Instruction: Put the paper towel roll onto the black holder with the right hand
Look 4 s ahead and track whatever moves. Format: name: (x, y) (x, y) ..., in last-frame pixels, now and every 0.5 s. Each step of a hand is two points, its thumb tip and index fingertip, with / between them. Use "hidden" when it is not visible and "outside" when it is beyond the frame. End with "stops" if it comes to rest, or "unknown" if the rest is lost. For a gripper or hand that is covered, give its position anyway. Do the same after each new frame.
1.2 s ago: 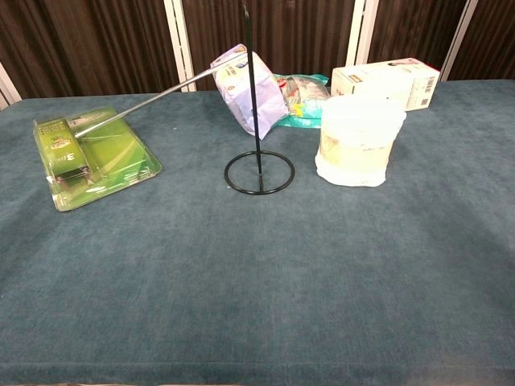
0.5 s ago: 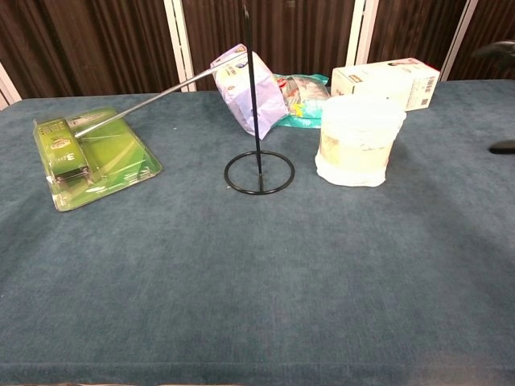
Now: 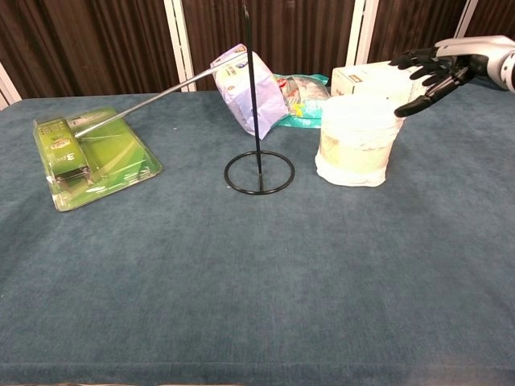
white paper towel roll: (358, 140) (358, 140) (358, 140) (355, 137) (344, 38) hidden (247, 10) (245, 19) (257, 118)
black five-fingered robot hand: (396, 113)/(389, 64) (388, 125)/(382, 78) (370, 138)/(365, 92) (358, 129)/(356, 91) (357, 21)/(358, 0) outside outside outside outside

